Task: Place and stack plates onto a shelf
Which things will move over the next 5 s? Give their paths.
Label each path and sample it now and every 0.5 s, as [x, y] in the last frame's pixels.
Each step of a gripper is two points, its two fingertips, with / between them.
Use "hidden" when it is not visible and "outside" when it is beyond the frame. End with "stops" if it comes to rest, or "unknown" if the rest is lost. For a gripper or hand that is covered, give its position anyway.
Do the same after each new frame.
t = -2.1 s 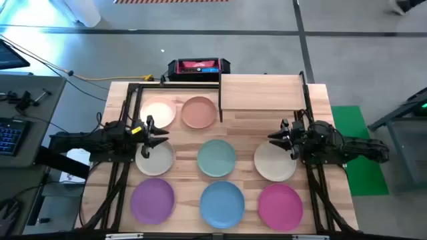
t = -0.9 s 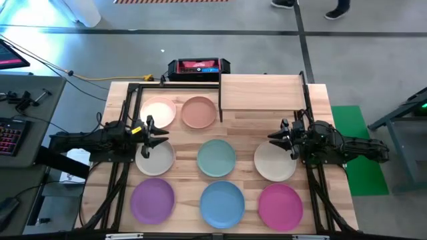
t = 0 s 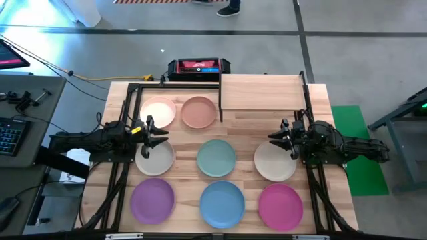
robot's left gripper: [169, 134]/[169, 139] [169, 134]/[169, 139] [167, 130]/[166, 135] [164, 126]/[163, 130] [159, 113]/[158, 116] [145, 102]/[143, 104] [156, 98]/[155, 102] [164, 105]/[165, 109] stops
robot's right gripper: [269, 141]/[268, 137] [269, 141]/[268, 137] [269, 141]/[268, 137] [269, 139]/[268, 136] [269, 131]/[268, 129] [292, 116]/[290, 112] [283, 119]/[284, 116] [278, 135]/[278, 131] [271, 145]/[271, 141] [263, 155]/[263, 151] [261, 155]/[260, 150]

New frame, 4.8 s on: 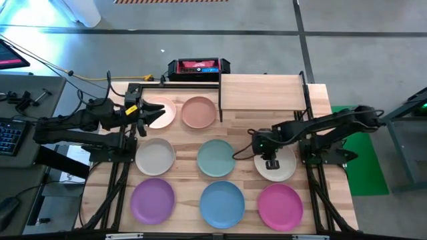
white plate: [275, 161] [275, 161] [275, 161] [275, 161] [273, 162] [270, 165] [268, 165] [266, 164] stops
robot's right gripper: [261, 157]/[260, 153] [259, 153]/[257, 148] [256, 151]/[255, 147] [256, 152]/[254, 148] [257, 153]/[255, 149] [257, 151]/[257, 150] [259, 150]/[259, 150] [260, 147]/[260, 147] [257, 143]/[257, 143] [259, 138]/[259, 138] [256, 141]/[256, 140]

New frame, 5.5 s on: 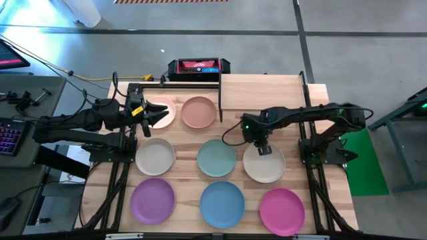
white plate: [264, 163] [264, 163] [263, 163] [262, 163] [261, 160] [257, 153] [252, 145] [247, 132] [252, 104] [259, 86] [265, 85]
robot's left gripper: [168, 107]/[169, 111] [168, 107]/[169, 111] [168, 107]/[169, 112] [168, 107]/[169, 112] [168, 107]/[169, 112] [168, 107]/[169, 112] [172, 109]/[173, 114] [174, 111]/[176, 116] [171, 100]/[174, 105] [168, 94]/[171, 99] [165, 91]/[169, 95]
robot's right gripper: [254, 145]/[252, 139] [253, 147]/[252, 143] [254, 149]/[253, 145] [256, 146]/[256, 146] [259, 142]/[259, 142] [262, 137]/[262, 137] [264, 133]/[264, 133] [264, 122]/[264, 122] [272, 99]/[272, 99] [278, 80]/[278, 80] [291, 74]/[291, 74]

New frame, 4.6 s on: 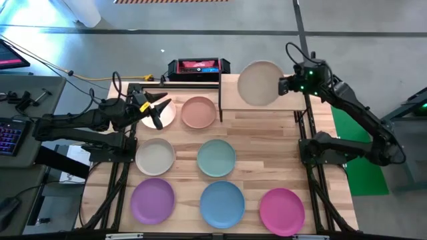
white plate: [261, 83] [266, 85] [272, 87] [278, 89] [279, 88] [279, 88] stops
robot's left gripper: [168, 93]/[171, 98] [165, 90]/[169, 95] [165, 90]/[169, 95] [165, 90]/[169, 95] [165, 90]/[169, 95] [165, 90]/[169, 95] [165, 90]/[169, 95] [167, 93]/[171, 98] [173, 110]/[176, 115] [165, 144]/[166, 148] [145, 163]/[147, 167]
robot's right gripper: [280, 78]/[280, 78] [293, 74]/[293, 74] [297, 79]/[297, 79] [298, 89]/[298, 89] [299, 90]/[299, 90] [300, 91]/[300, 91] [300, 90]/[303, 91] [290, 81]/[293, 81] [272, 88]/[275, 88] [267, 95]/[270, 94] [265, 100]/[267, 99]

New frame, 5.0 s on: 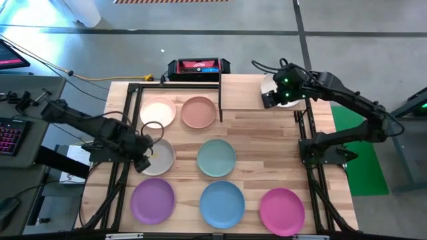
purple plate: [152, 201] [152, 201] [152, 201] [152, 201] [152, 201] [152, 201] [153, 200] [154, 203] [155, 208] stops
robot's left gripper: [145, 163]/[147, 167] [139, 170]/[141, 174] [137, 179]/[139, 183] [139, 181]/[142, 186] [140, 181]/[142, 185] [139, 182]/[142, 186] [141, 184]/[144, 188] [143, 187]/[143, 187] [145, 191]/[145, 191] stops
robot's right gripper: [265, 100]/[267, 99] [261, 110]/[263, 109] [260, 116]/[262, 115] [259, 118]/[262, 117] stops

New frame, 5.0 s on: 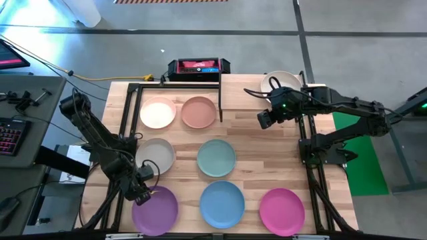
purple plate: [155, 211] [156, 213] [172, 206] [178, 196] [184, 185] [189, 176] [192, 167] [195, 158] [196, 156] stops
robot's left gripper: [144, 192]/[144, 192] [146, 194]/[146, 194] [163, 186]/[163, 186] [173, 169]/[173, 169] [175, 165]/[175, 165] [175, 159]/[175, 159] [176, 145]/[176, 145] [179, 144]/[179, 144] [181, 144]/[181, 144] stops
robot's right gripper: [259, 119]/[262, 117] [258, 119]/[263, 117] [258, 119]/[262, 117] [242, 125]/[246, 123] [226, 128]/[229, 125] [219, 135]/[222, 132] [215, 142]/[218, 139] [213, 144]/[216, 142] [212, 148]/[215, 145] [212, 150]/[214, 148] [214, 150]/[214, 150]

